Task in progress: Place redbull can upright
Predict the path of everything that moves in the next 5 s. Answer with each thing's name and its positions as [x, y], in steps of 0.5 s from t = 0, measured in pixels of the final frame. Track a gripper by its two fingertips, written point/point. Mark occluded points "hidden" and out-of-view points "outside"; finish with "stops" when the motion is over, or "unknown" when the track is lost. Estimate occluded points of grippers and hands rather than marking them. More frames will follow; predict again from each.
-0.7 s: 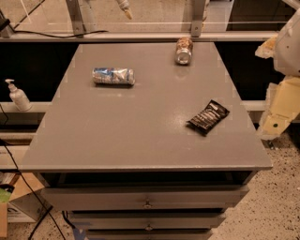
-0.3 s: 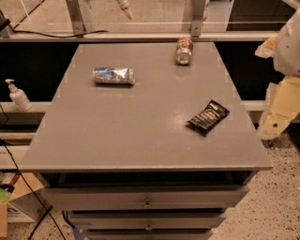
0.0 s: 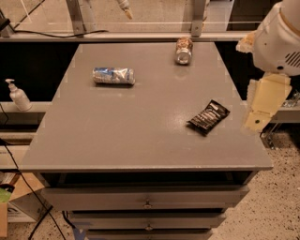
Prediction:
robot gripper with yellow fingers: [249, 132]/[238, 49] [215, 124]/[199, 43] [194, 120]/[178, 42] [181, 118]/[166, 42] [157, 112]/[144, 43] [138, 106]/[125, 43] [132, 105]/[124, 46] [126, 104]/[122, 50] [121, 99]/[119, 52] [115, 96]/[116, 55] [111, 97]/[112, 59]

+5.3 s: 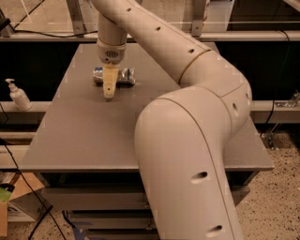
blue and silver Red Bull can: [114, 76] [114, 75] [114, 71] [117, 66] [122, 64] [124, 65] [124, 65] [123, 67] [121, 67] [123, 70] [125, 73]
robot gripper with yellow fingers: [109, 97]/[110, 61] [108, 91]/[109, 65] [107, 83]/[108, 64] [109, 77]/[111, 56] [112, 74]/[114, 51] [114, 74]/[115, 49] [114, 73]/[116, 48] [114, 74]/[117, 50] [111, 73]/[116, 49] [114, 75]/[119, 53] [116, 76]/[123, 57]

